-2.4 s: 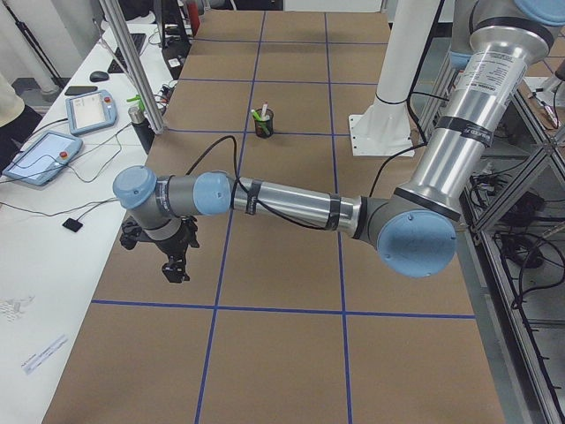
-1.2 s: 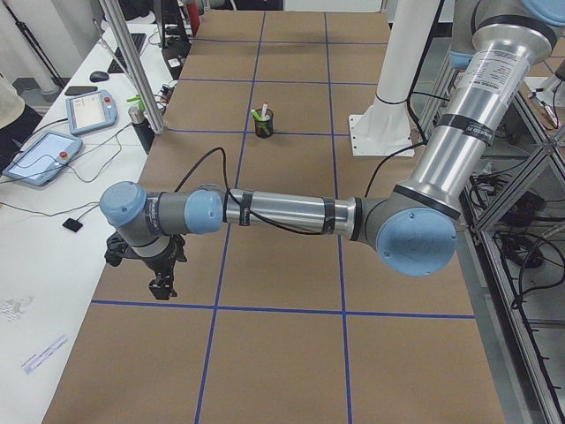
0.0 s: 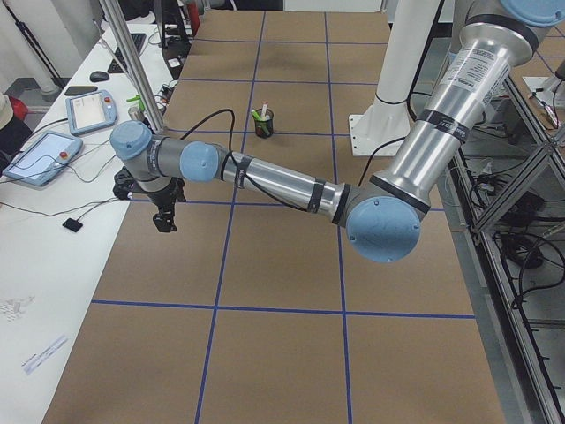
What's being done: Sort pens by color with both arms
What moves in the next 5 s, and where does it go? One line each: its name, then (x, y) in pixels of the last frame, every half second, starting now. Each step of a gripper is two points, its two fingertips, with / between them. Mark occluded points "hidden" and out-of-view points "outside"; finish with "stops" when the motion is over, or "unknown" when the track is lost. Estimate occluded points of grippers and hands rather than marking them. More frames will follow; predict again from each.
robot's left gripper: (175, 230)/(183, 203) (178, 216)/(186, 190) (178, 208)/(187, 183) (180, 207)/(189, 182) (189, 195)/(195, 170) (200, 187)/(203, 163) (210, 183)/(212, 159) (212, 181)/(213, 158) (212, 177)/(214, 154) (219, 167)/(220, 144) (226, 160)/(224, 138)
robot's right gripper: outside (232, 41)/(233, 33) (244, 66)/(238, 60) (266, 88)/(253, 83) (282, 105)/(269, 100) (274, 109)/(263, 103) (266, 113)/(256, 107) (270, 119)/(259, 112) (272, 121)/(262, 114) (269, 120)/(261, 115) (267, 119)/(260, 114)

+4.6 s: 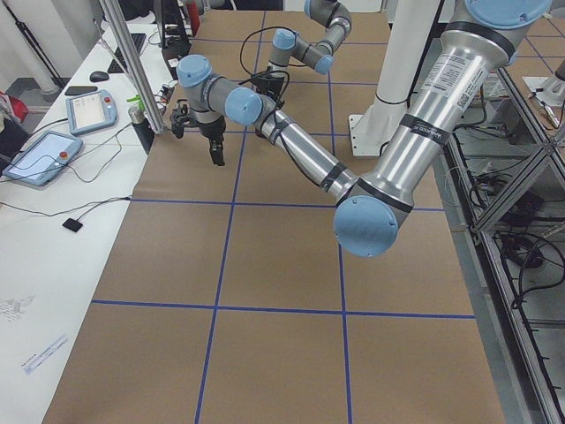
robot's left gripper: (221, 166)/(220, 143) (226, 159)/(225, 137) (229, 157)/(228, 135) (230, 154)/(228, 132) (233, 145)/(230, 124) (235, 138)/(231, 118) (242, 130)/(235, 112) (250, 117)/(238, 101) (263, 110)/(248, 97) (272, 105)/(256, 94) (268, 105)/(251, 94)
robot's right gripper: (269, 120)/(261, 115) (267, 119)/(260, 114) (267, 119)/(260, 114) (265, 118)/(261, 115) (262, 114)/(259, 113) (261, 101)/(258, 100) (255, 85)/(253, 83) (237, 56)/(235, 55) (242, 54)/(242, 53) (237, 62)/(238, 61) (238, 76)/(239, 74)

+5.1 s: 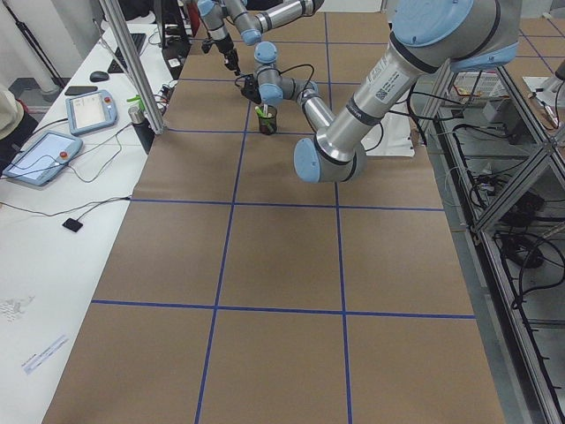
black mesh pen cup: (267, 121) (267, 121) (267, 121) (267, 121) (267, 121) (264, 120) (260, 119) (257, 119) stops
white marker with red cap: (267, 117) (267, 117) (267, 117) (267, 117) (267, 117) (263, 112) (259, 106) (255, 100) (250, 81) (246, 64) (246, 73)
blue pen: (250, 78) (253, 84) (257, 90) stops
robot's left gripper: (269, 105)/(252, 95) (275, 106)/(260, 97) (275, 105)/(262, 98) (270, 103)/(260, 98) (269, 106)/(259, 101) (268, 105)/(262, 102) (266, 103)/(263, 102) (263, 92)/(259, 91) (262, 66)/(259, 64) (254, 56)/(252, 52) (250, 65)/(249, 61)
robot's right gripper: (238, 77)/(239, 76) (244, 85)/(244, 83) (247, 88)/(247, 87) (246, 90)/(247, 85) (235, 71)/(240, 62) (227, 38)/(235, 30) (216, 8)/(225, 1) outside outside outside outside

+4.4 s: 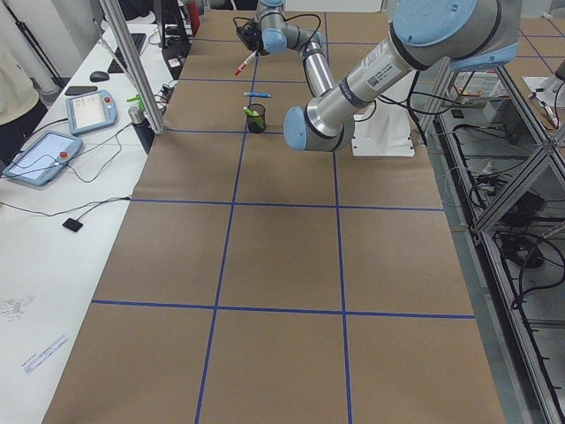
white marker with red cap: (245, 63) (246, 72) (247, 81) (247, 91) (247, 100) (246, 107) (246, 107) (246, 107) hidden hidden hidden
robot's left gripper: (256, 55)/(253, 52) (250, 63)/(249, 59) (256, 80)/(256, 76) (258, 93)/(258, 90) (256, 98)/(256, 95) (255, 95)/(257, 79) (244, 89)/(246, 71) (233, 109)/(233, 90) (233, 124)/(234, 104) (234, 129)/(233, 108) (231, 137)/(231, 116)
robot's right gripper: outside outside outside outside outside outside outside outside (237, 36)/(249, 30) (249, 70)/(263, 63) (244, 78)/(261, 71)

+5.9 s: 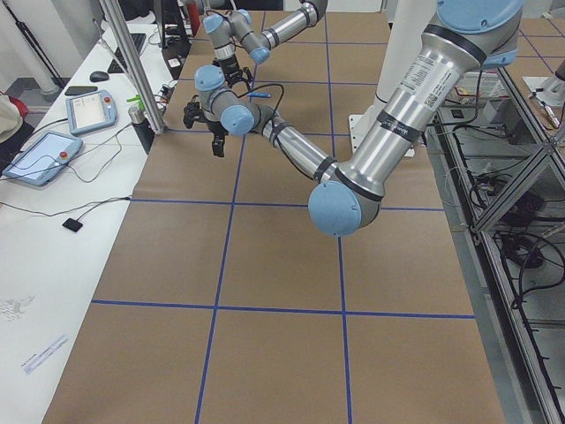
robot's right gripper: (233, 101)/(249, 93) (240, 109)/(255, 101) (246, 113)/(258, 105) (246, 111)/(256, 106) (243, 109)/(253, 103) (243, 109)/(252, 104) stops

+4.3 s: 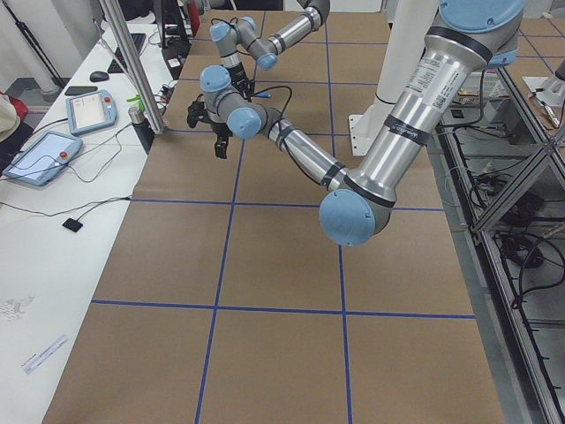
robot's left gripper: (223, 158)/(229, 137) (223, 157)/(229, 136) (225, 155)/(231, 135) (227, 154)/(232, 134) (228, 138)/(229, 119) (231, 125)/(230, 107) (236, 125)/(232, 108) (245, 122)/(239, 106) (251, 123)/(246, 108) (253, 121)/(249, 110) (253, 118)/(250, 111)
robot's right gripper: (247, 109)/(251, 106) (247, 108)/(250, 106) (243, 102)/(246, 100) (231, 81)/(234, 80) (230, 72)/(233, 70) (228, 68)/(231, 67) (229, 69)/(231, 68) (231, 76)/(233, 75) (236, 84)/(237, 83) (241, 91)/(242, 89) (241, 92)/(243, 88)

